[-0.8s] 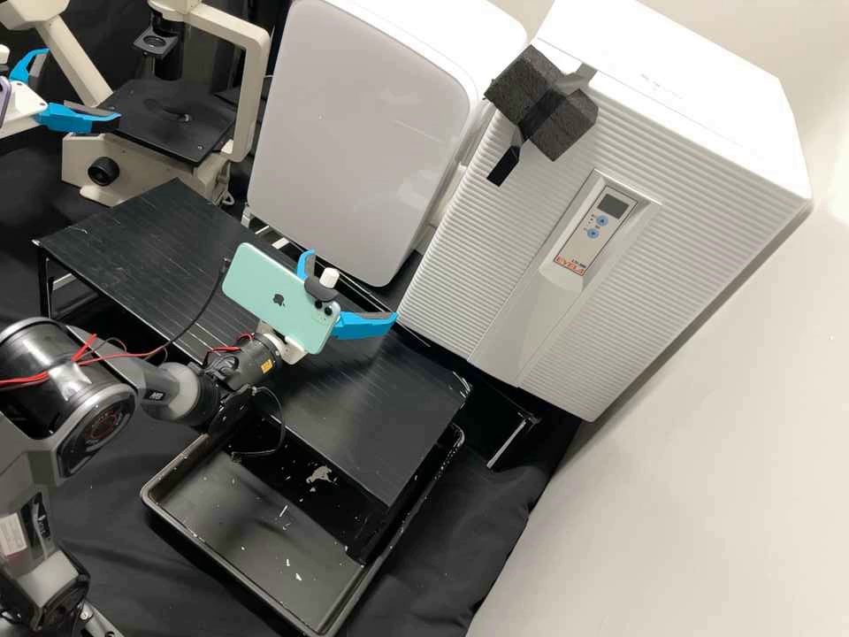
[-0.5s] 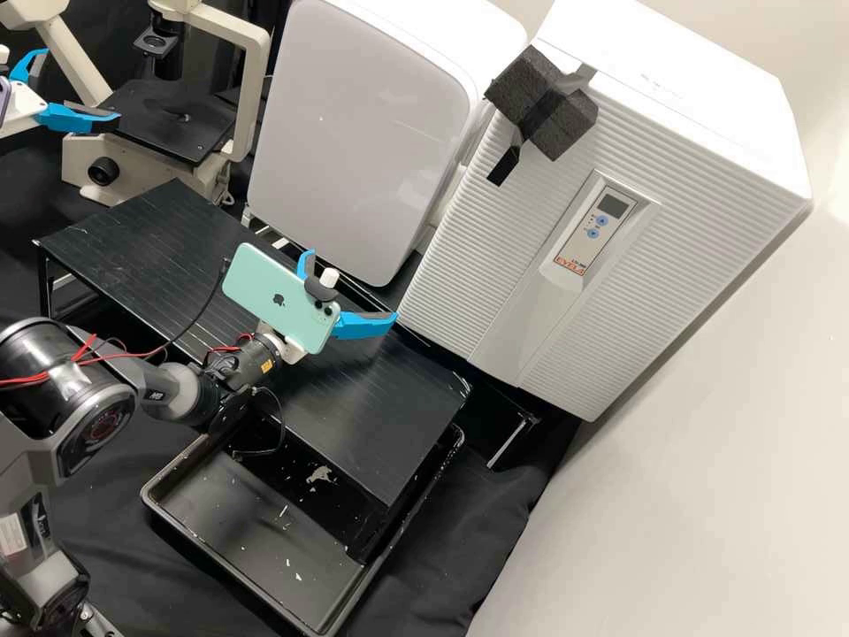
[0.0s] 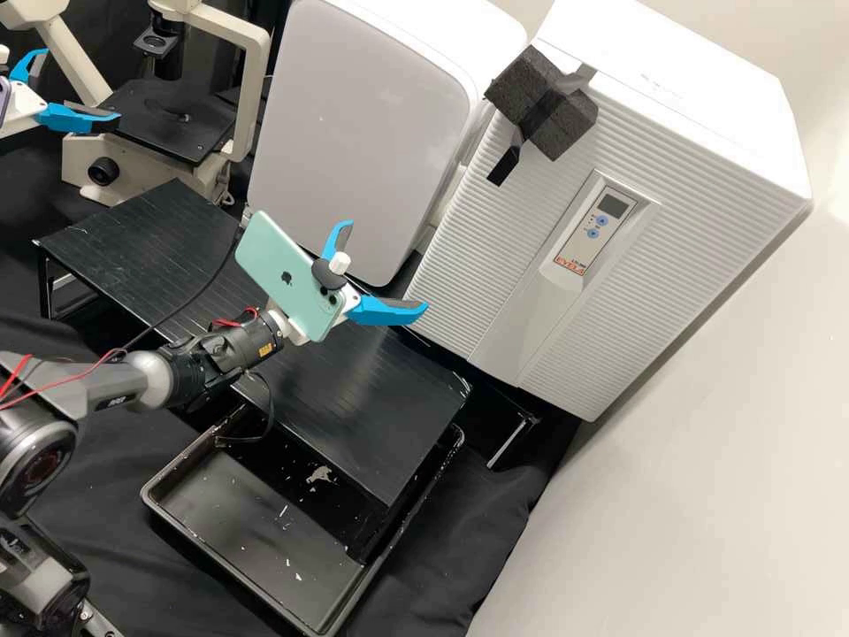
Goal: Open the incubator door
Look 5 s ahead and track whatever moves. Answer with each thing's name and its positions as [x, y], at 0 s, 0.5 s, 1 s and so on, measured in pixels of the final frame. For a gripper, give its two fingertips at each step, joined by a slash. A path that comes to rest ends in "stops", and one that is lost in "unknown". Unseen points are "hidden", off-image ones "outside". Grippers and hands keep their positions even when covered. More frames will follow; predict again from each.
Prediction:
white ribbed incubator door: [581, 243] [581, 243] [581, 243] [581, 243] [581, 243] [581, 243] [581, 243] [581, 243] [581, 247] [583, 264] [611, 320]
right gripper: [353, 222]/[428, 304] [411, 175]/[476, 276] [448, 181]/[504, 283] [458, 183]/[514, 286] [460, 182]/[516, 281] [461, 179]/[515, 262] [458, 184]/[507, 252] [455, 191]/[499, 245] [452, 198]/[492, 241] [455, 235]/[484, 278] [488, 324]/[495, 387]

